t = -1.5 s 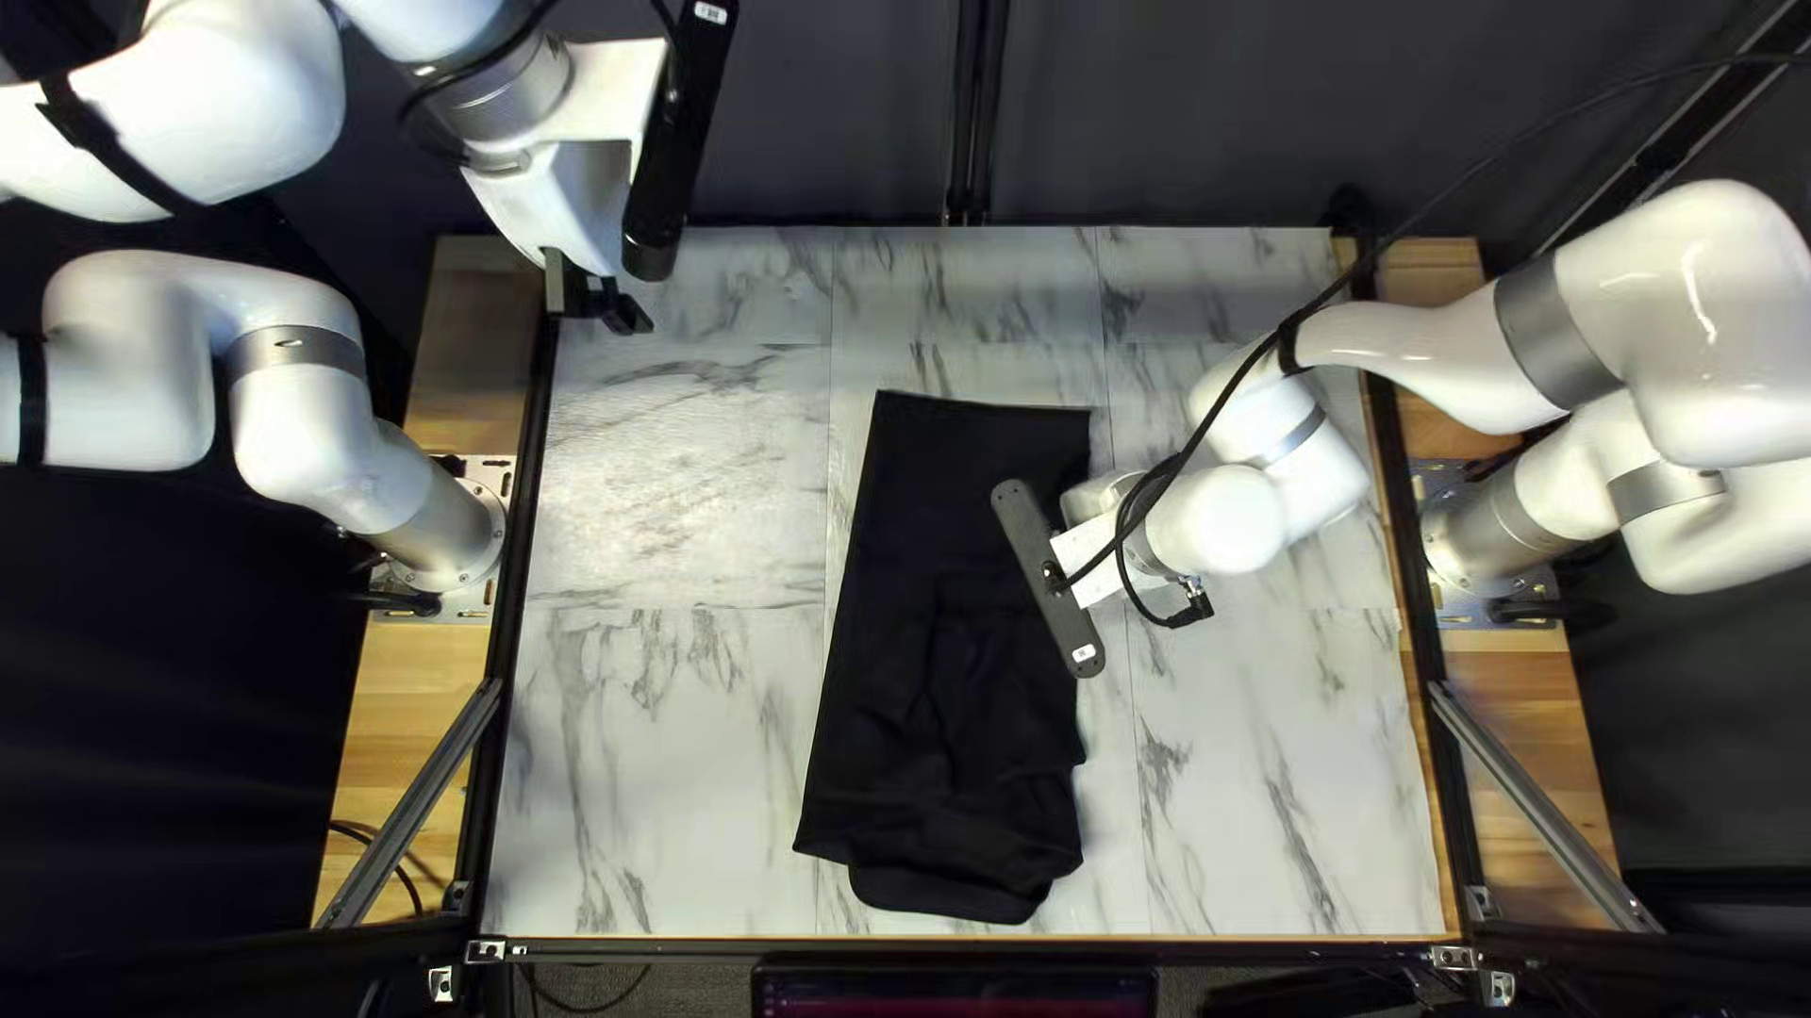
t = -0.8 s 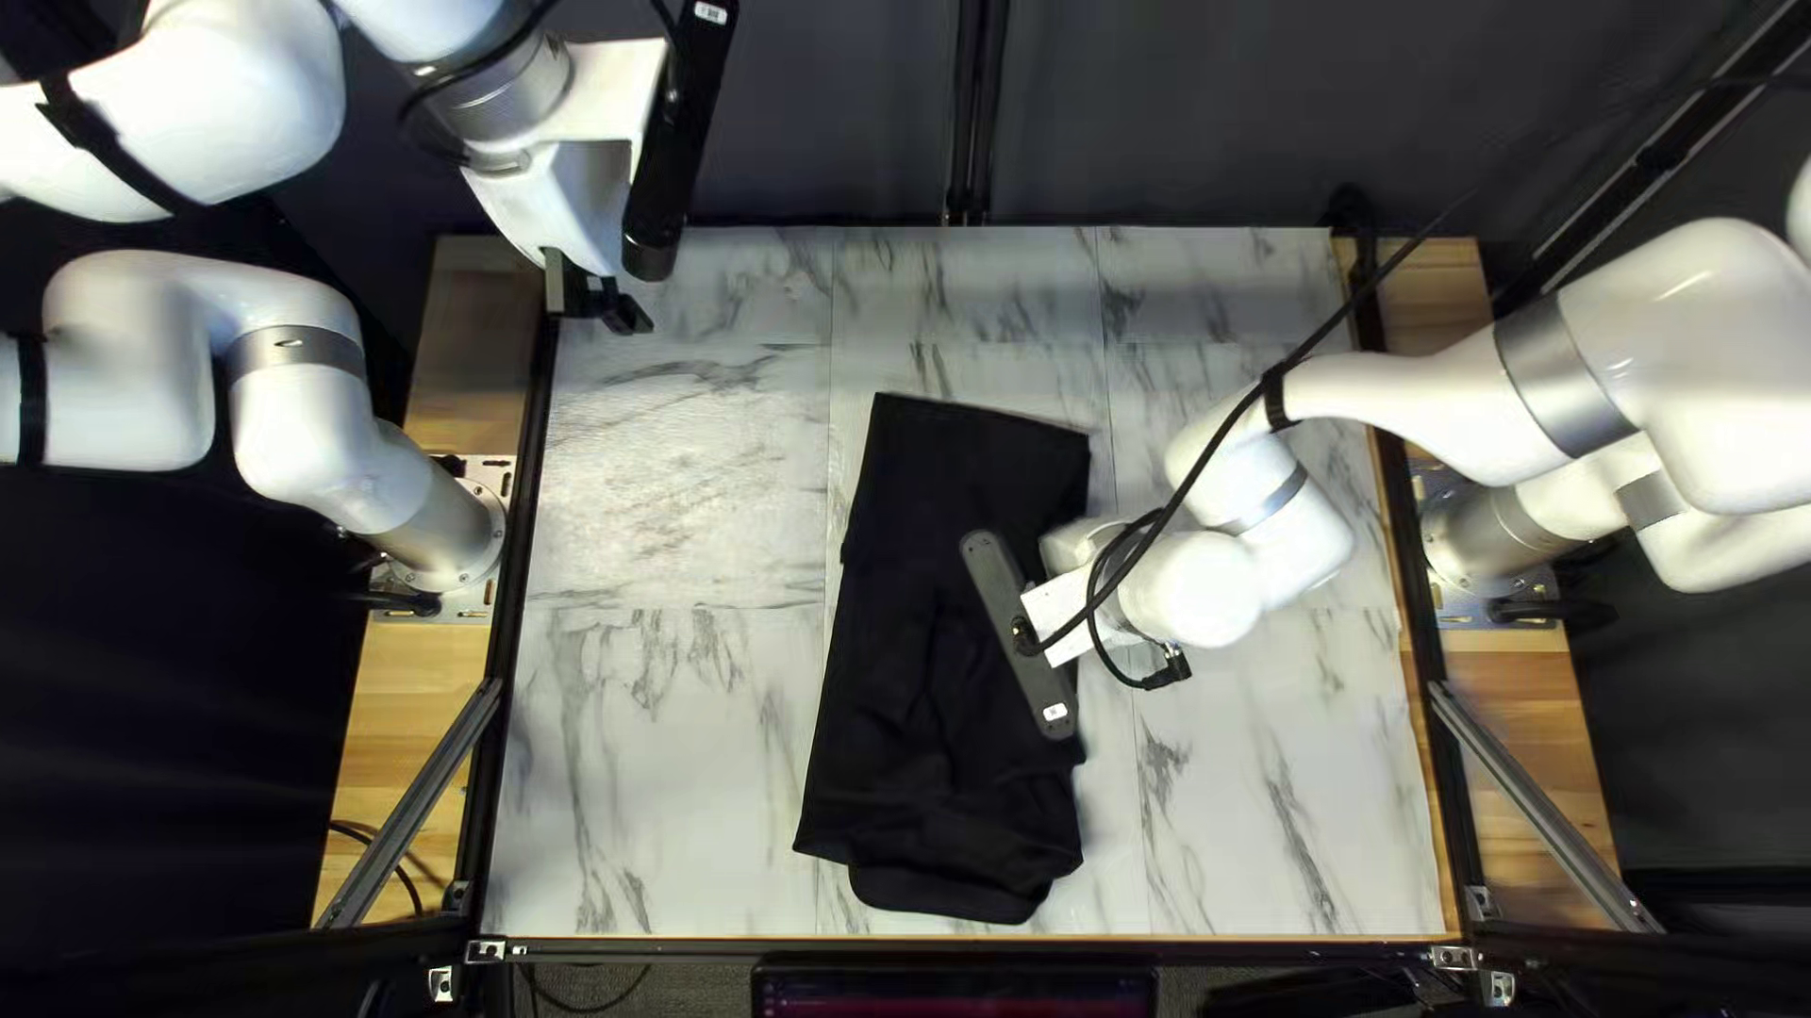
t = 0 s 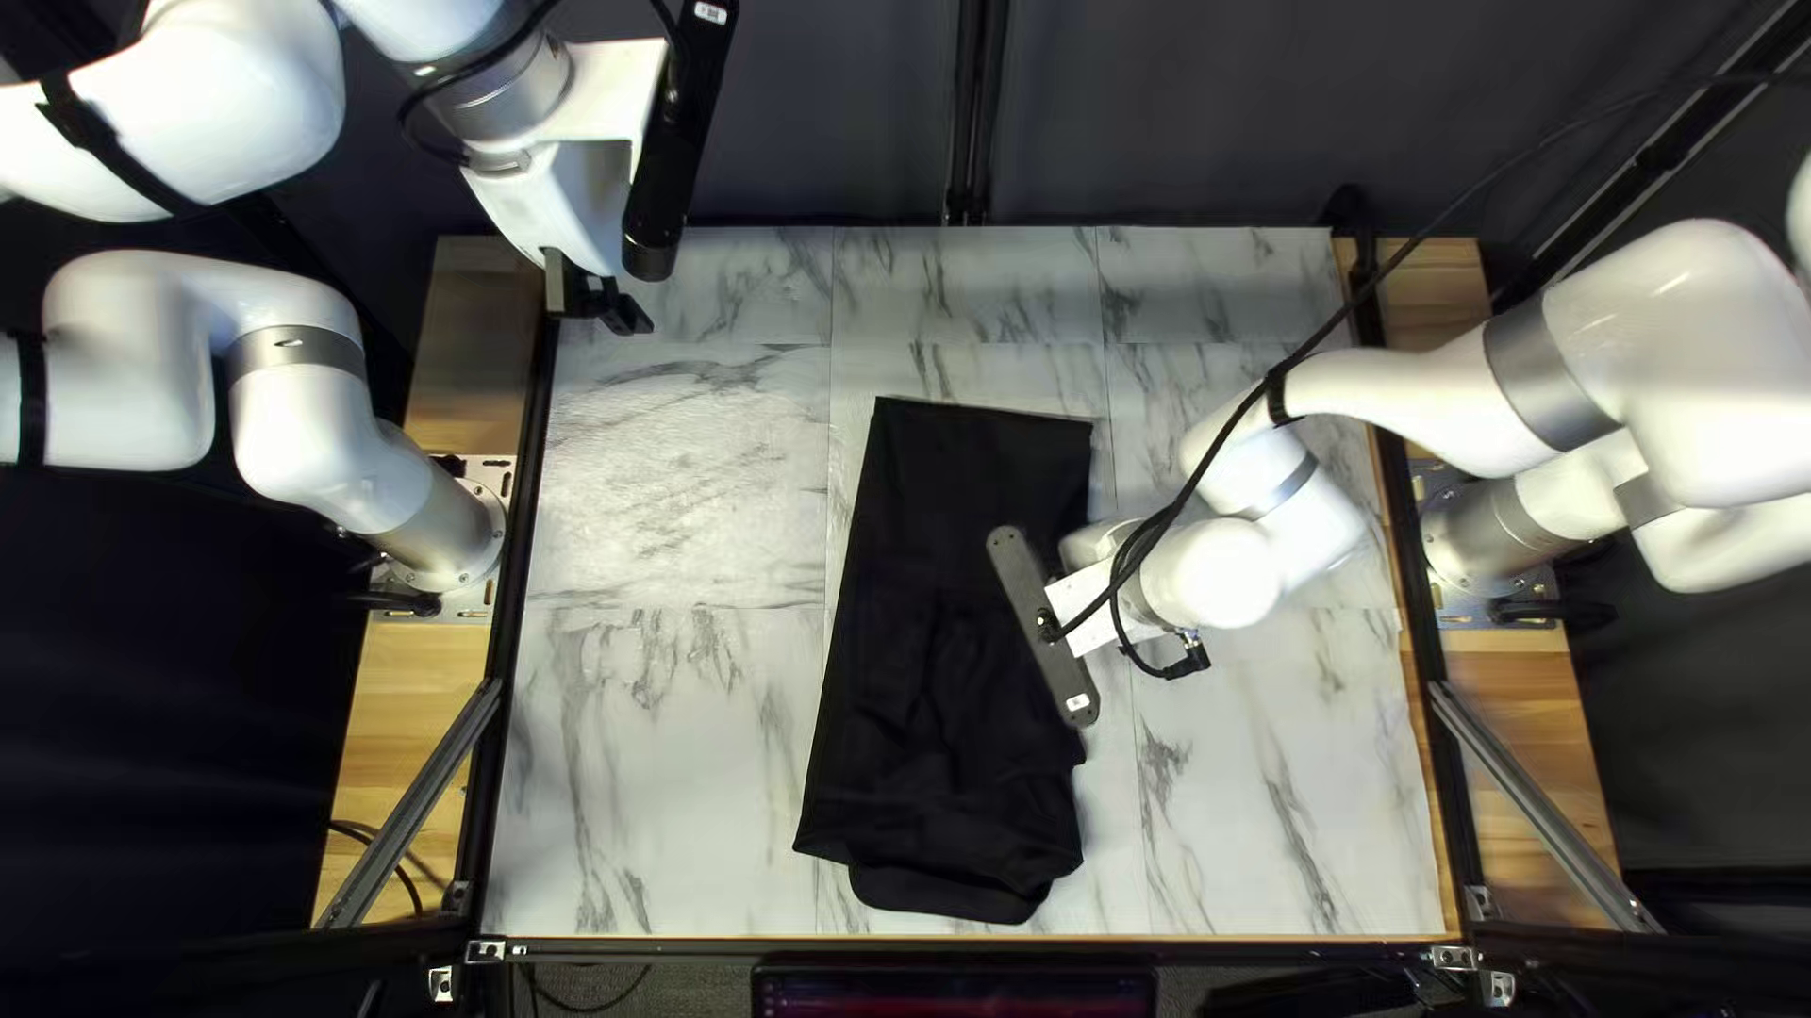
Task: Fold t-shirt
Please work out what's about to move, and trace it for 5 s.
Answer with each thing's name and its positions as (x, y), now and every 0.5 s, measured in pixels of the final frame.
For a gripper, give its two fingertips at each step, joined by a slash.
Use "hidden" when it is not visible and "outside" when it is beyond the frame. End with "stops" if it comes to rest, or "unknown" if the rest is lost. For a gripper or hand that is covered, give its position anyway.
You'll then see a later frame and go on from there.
left gripper: (645, 325)/(665, 243) (645, 325)/(665, 243) (645, 325)/(665, 243) (645, 369)/(671, 285) (645, 468)/(684, 378) (645, 568)/(697, 472) (715, 740)/(774, 649) (765, 814)/(819, 723) (816, 834)/(855, 739) (831, 851)/(862, 755) (827, 849)/(852, 757)
right gripper: (1027, 554)/(1033, 566) (1050, 550)/(1068, 595) (1074, 545)/(1104, 625) (1090, 569)/(1126, 668) (1098, 627)/(1131, 728) (1105, 686)/(1137, 787) (1073, 784)/(1109, 878) (1058, 808)/(1095, 898) (1058, 798)/(1095, 888) (1055, 791)/(1091, 881) (1049, 785)/(1083, 874)

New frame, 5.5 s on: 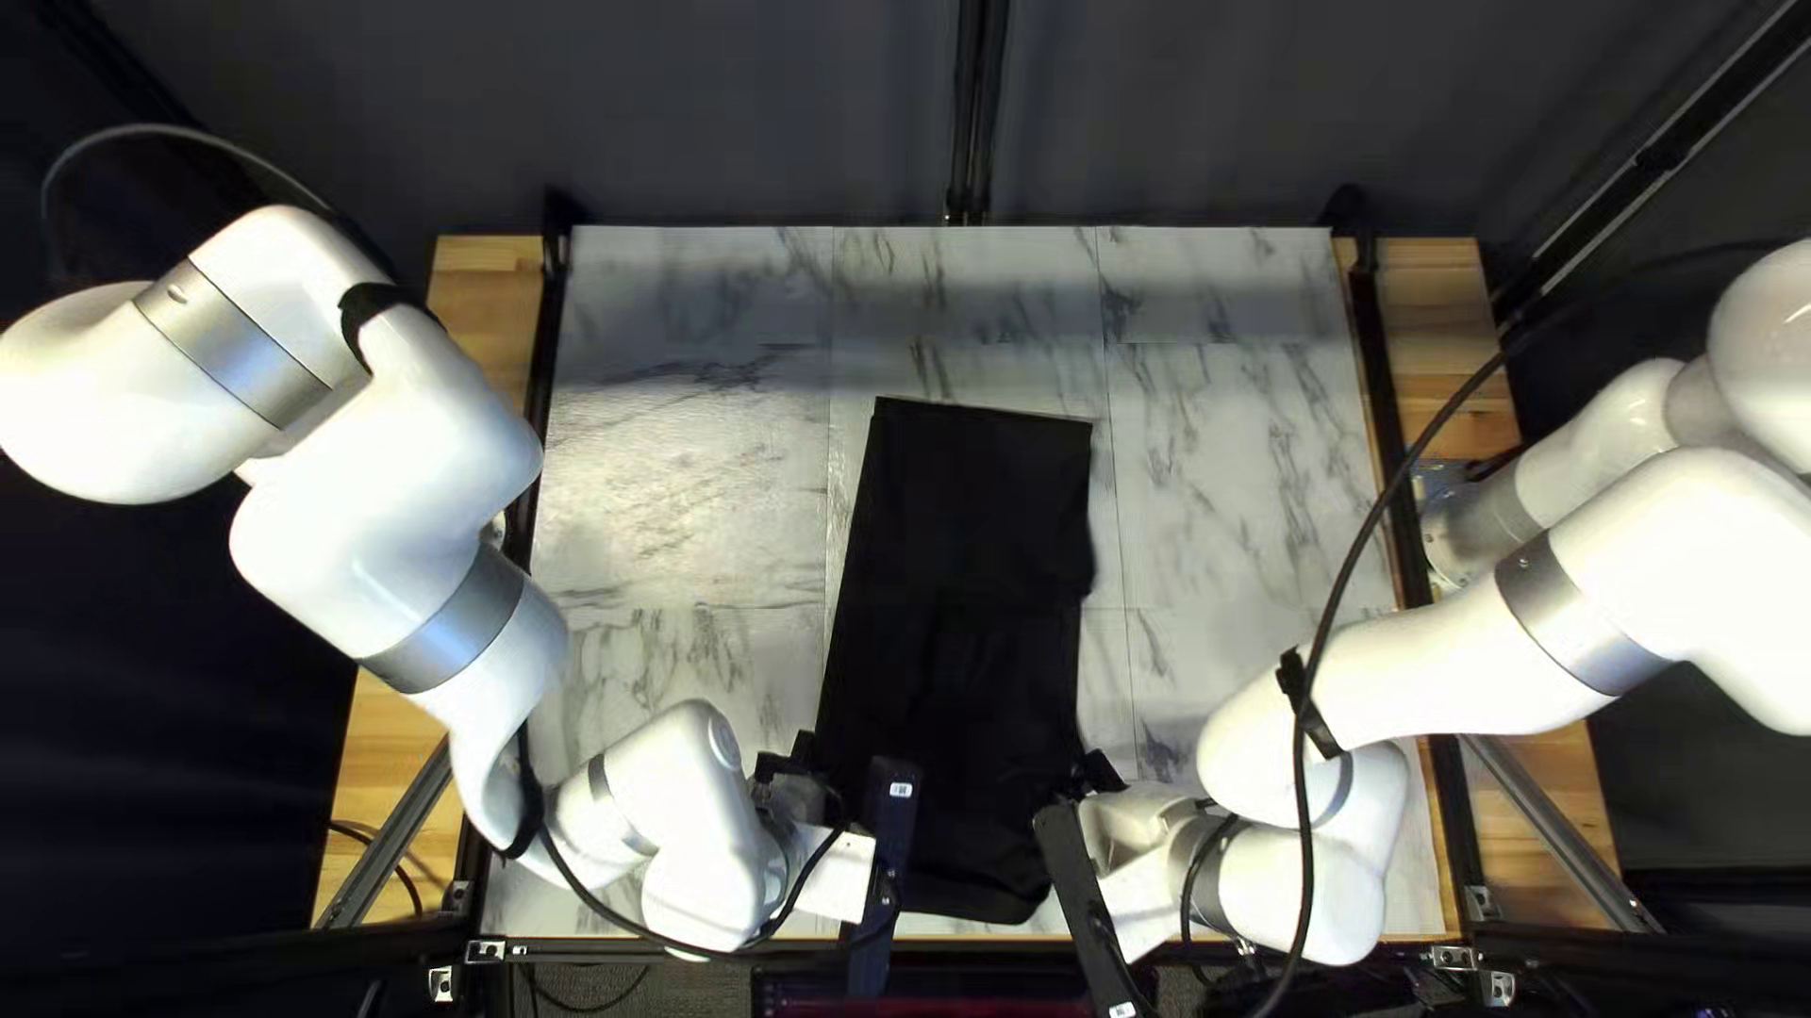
black t-shirt: (954, 662) (954, 661) (959, 654) (971, 628) (981, 584) (982, 540) (984, 523) (982, 513) stops
left gripper: (829, 831)/(846, 755) (835, 797)/(838, 785) (852, 775)/(855, 764) (877, 692)/(880, 681) (895, 579)/(898, 567) (901, 489)/(904, 477) (907, 443)/(910, 432) (903, 423)/(906, 412) (903, 419)/(905, 408) (893, 453)/(905, 382) (881, 487)/(901, 385)
right gripper: (1047, 783)/(1075, 857) (1056, 811)/(1061, 822) (1065, 802)/(1071, 813) (1097, 761)/(1102, 773) (1115, 686)/(1119, 698) (1117, 581)/(1120, 593) (1115, 519)/(1118, 530) (1105, 469)/(1108, 481) (1089, 437)/(1092, 449) (1072, 400)/(1087, 471) (1066, 397)/(1083, 496)

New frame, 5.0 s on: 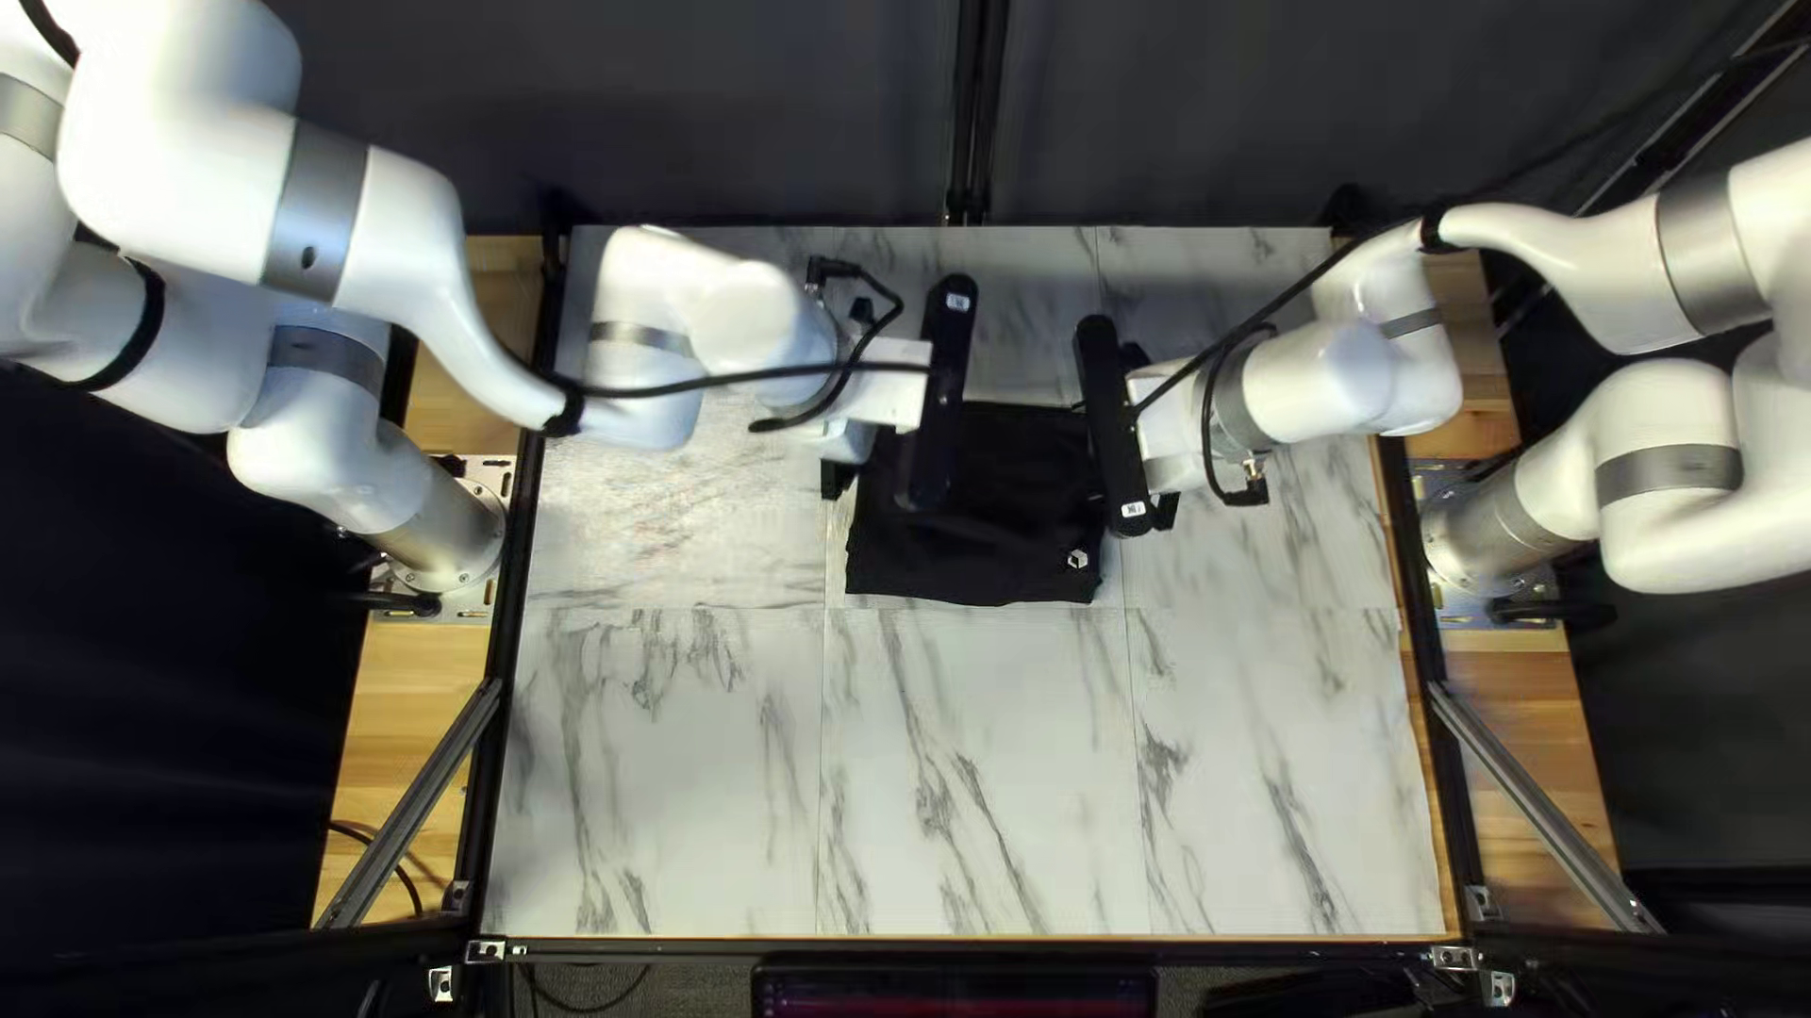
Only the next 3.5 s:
left gripper: (880, 481)/(900, 379) (891, 554)/(911, 452) (835, 529)/(846, 427) (815, 529)/(825, 427) (796, 533)/(804, 431) (785, 514)/(792, 415) (719, 386)/(732, 296) (682, 314)/(699, 229)
right gripper: (1070, 390)/(1087, 489) (1021, 480)/(1038, 579) (999, 520)/(1019, 617) (1020, 414)/(1035, 512) (1042, 318)/(1054, 417) (1069, 338)/(1083, 439) (1178, 334)/(1192, 444) (1239, 331)/(1254, 447)

